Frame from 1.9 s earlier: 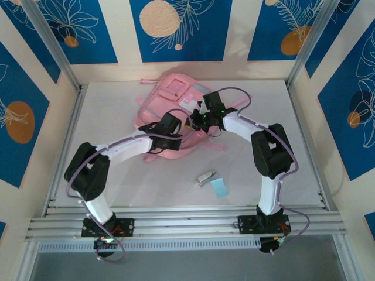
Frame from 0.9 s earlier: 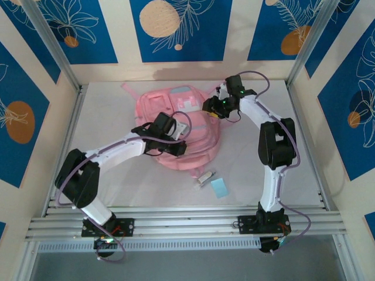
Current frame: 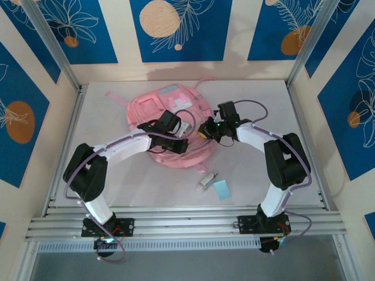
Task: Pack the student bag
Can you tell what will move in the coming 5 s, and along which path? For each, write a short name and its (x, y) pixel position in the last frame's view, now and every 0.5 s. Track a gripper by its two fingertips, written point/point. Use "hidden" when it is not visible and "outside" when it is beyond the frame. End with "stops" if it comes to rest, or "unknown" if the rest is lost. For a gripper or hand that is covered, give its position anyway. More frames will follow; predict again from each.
small clear stapler: (207, 181) (207, 181) (207, 181) (207, 181) (207, 181) (206, 180) (203, 178) (203, 178) (206, 172) (214, 160) (224, 151)
robot's left gripper: (186, 149)/(187, 149) (165, 151)/(165, 151) (149, 136)/(154, 137) (149, 138)/(168, 139) (155, 130)/(173, 130) (156, 130)/(173, 130) (156, 131)/(174, 131) (156, 131)/(174, 131) (159, 128)/(175, 131) (174, 123)/(188, 132) (179, 129)/(185, 134)
robot's right gripper: (199, 131)/(199, 132) (201, 125)/(201, 125) (196, 120)/(196, 120) (196, 127)/(209, 131) (197, 174)/(212, 179) (197, 176)/(211, 182) (192, 172)/(206, 175) (194, 172)/(209, 178) (201, 173)/(209, 176) (221, 149)/(228, 153) (225, 142)/(232, 147)

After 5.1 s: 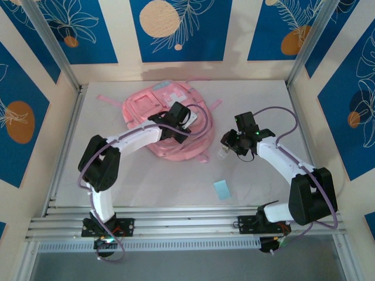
small clear stapler: (226, 149) (217, 144) (192, 131) (182, 123) hidden hidden hidden hidden hidden hidden hidden
light blue notepad: (222, 190) (222, 190) (222, 190) (222, 190) (222, 190) (222, 190) (222, 190) (222, 190) (220, 183) (209, 150) (195, 136)
robot's left gripper: (182, 131)/(183, 131) (181, 122)/(181, 122) (178, 115)/(179, 115) stops
robot's right gripper: (225, 142)/(232, 146) (216, 136)/(223, 141) (189, 123)/(195, 128) (178, 116)/(186, 126) (173, 116)/(175, 118) (189, 141)/(205, 147) (212, 191)/(234, 190) (215, 192)/(233, 193) (218, 190)/(228, 191) (200, 144)/(209, 147) (178, 119)/(186, 125)

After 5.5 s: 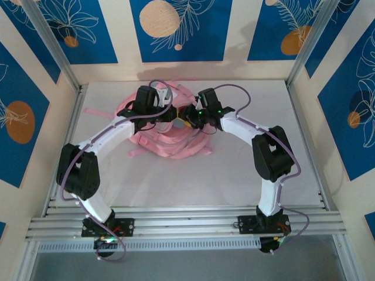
robot's left gripper: (178, 113)/(178, 113) (178, 113)/(179, 113) (168, 114)/(180, 113) (154, 137)/(164, 137) (155, 141)/(162, 142) (160, 145)/(160, 145) (172, 147)/(178, 148) (153, 135)/(167, 134) (146, 137)/(162, 134) (150, 139)/(164, 134) (159, 139)/(159, 139)
robot's right gripper: (178, 117)/(184, 121) (177, 117)/(181, 121) (183, 129)/(195, 134) (178, 133)/(193, 138) (190, 142)/(204, 148) (185, 141)/(198, 147) (183, 142)/(197, 147) (177, 143)/(191, 144) (170, 146)/(176, 145) (173, 148)/(175, 148) (177, 147)/(178, 147)

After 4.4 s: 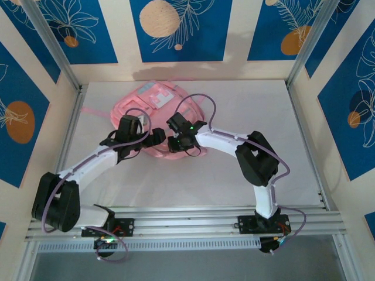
pink backpack: (159, 119) (159, 119) (163, 120) (169, 123) (174, 128) (173, 128) (173, 127) (175, 124) stops
robot's left gripper: (149, 139)/(163, 135) (157, 139)/(159, 139) (160, 141)/(160, 140) (157, 140)/(157, 140) (140, 129)/(152, 126) (139, 157)/(150, 151) (151, 155)/(151, 155) (151, 155)/(152, 155) (130, 143)/(150, 140) (111, 135)/(132, 137) (111, 136)/(131, 138)
robot's right gripper: (172, 148)/(176, 147) (175, 148)/(175, 148) (201, 127)/(202, 127) (206, 127)/(206, 127) (184, 152)/(184, 152) (174, 157)/(174, 157) (179, 157)/(180, 156) (195, 137)/(196, 137) (205, 130)/(224, 126) (234, 132)/(254, 132) (240, 132)/(259, 133)

